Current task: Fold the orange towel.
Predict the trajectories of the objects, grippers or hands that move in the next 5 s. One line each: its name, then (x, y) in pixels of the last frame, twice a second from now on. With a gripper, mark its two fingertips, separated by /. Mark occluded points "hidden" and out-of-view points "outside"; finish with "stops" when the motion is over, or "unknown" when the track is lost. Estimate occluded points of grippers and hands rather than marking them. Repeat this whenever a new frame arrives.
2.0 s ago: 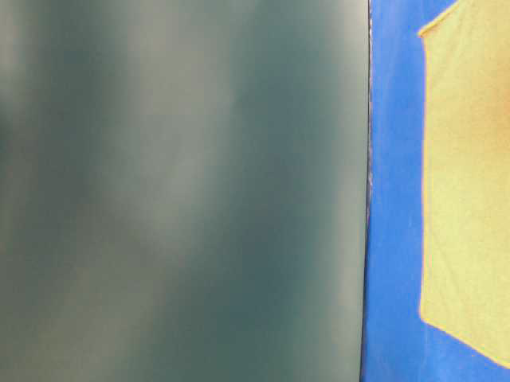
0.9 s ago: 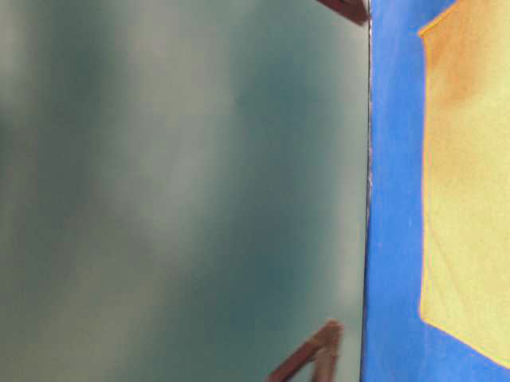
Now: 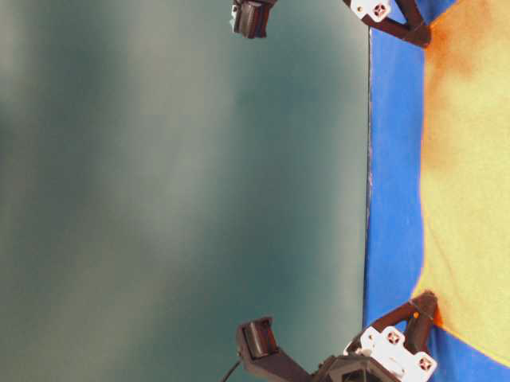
orange towel: (486, 179) (486, 179) (474, 179) (474, 173) (495, 174) (502, 175) stops
left gripper: (429, 292)/(435, 298) (428, 294)/(434, 299) (394, 299)/(400, 305) (416, 319)/(423, 325) (479, 369)/(486, 371) (502, 380)/(508, 380) (494, 374)/(505, 380) (444, 343)/(478, 364) (431, 333)/(462, 343) (476, 351)/(496, 362) (498, 360)/(508, 366)
right gripper: (426, 45)/(430, 38) (426, 45)/(430, 38) (387, 49)/(392, 43) (389, 17)/(395, 12) outside outside outside outside outside outside outside

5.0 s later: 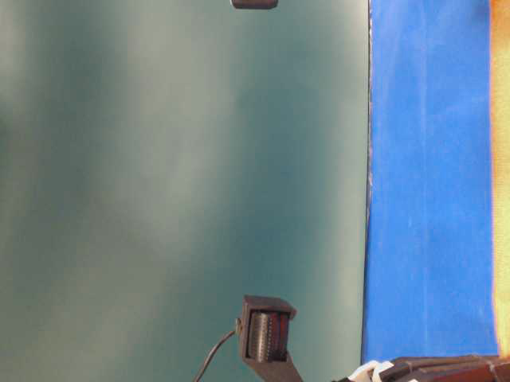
orange towel: (503, 175) (492, 175) (435, 167) (429, 154) (411, 130) (414, 119) (419, 77) (441, 46) (464, 99) (466, 148) (468, 155)
left gripper: (498, 360)/(508, 366) (465, 359)/(471, 366) (339, 341)/(345, 349) (325, 301)/(332, 309) (317, 188)/(326, 198) (309, 87)/(320, 97) (330, 40)/(341, 47) (397, 4)/(408, 8) (479, 85)/(487, 96) (508, 201)/(508, 215) (466, 227)/(474, 252)
right gripper: outside outside outside outside (291, 80)/(296, 75) (267, 173)/(271, 168) (265, 148)/(270, 143) (290, 113)/(295, 108) (318, 155)/(323, 150) (329, 185)/(335, 180) (321, 177)/(326, 172)

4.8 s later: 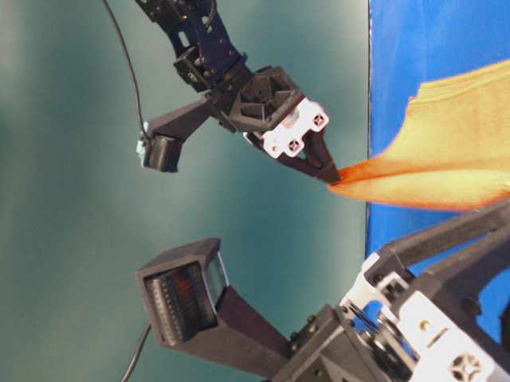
orange towel: (466, 150) (470, 162) (472, 167) (472, 167) (472, 167) (472, 167) (472, 167) (471, 167) (467, 167) (458, 167) (446, 165)
left gripper: (508, 201)/(508, 223) (399, 269)/(419, 298) (292, 316)/(310, 335) (252, 345)/(265, 355) (260, 316)/(271, 324) (293, 255)/(303, 262) (381, 221)/(388, 226) (409, 226)/(416, 231) (401, 231)/(407, 235) (380, 235)/(387, 239) (356, 242)/(364, 247)
right gripper: (334, 185)/(339, 180) (300, 165)/(306, 160) (262, 86)/(272, 80) (258, 24)/(269, 18) (276, 32)/(285, 27) (312, 67)/(318, 63) (392, 107)/(398, 102) (420, 107)/(426, 102) (412, 106)/(417, 101) (393, 103)/(398, 99) (372, 87)/(378, 82)

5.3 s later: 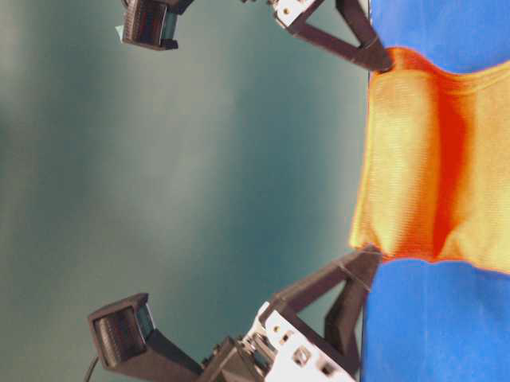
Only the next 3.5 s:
orange towel: (450, 163) (484, 159) (489, 159) stops
left gripper: (372, 246)/(381, 252) (481, 265)/(488, 273) (508, 271)/(508, 286) (476, 285)/(482, 323) (340, 318)/(369, 356) outside outside outside
right gripper: (383, 72)/(391, 65) (464, 57)/(471, 49) (508, 63)/(508, 55) (474, 59)/(477, 49) (330, 48)/(344, 38) outside outside outside

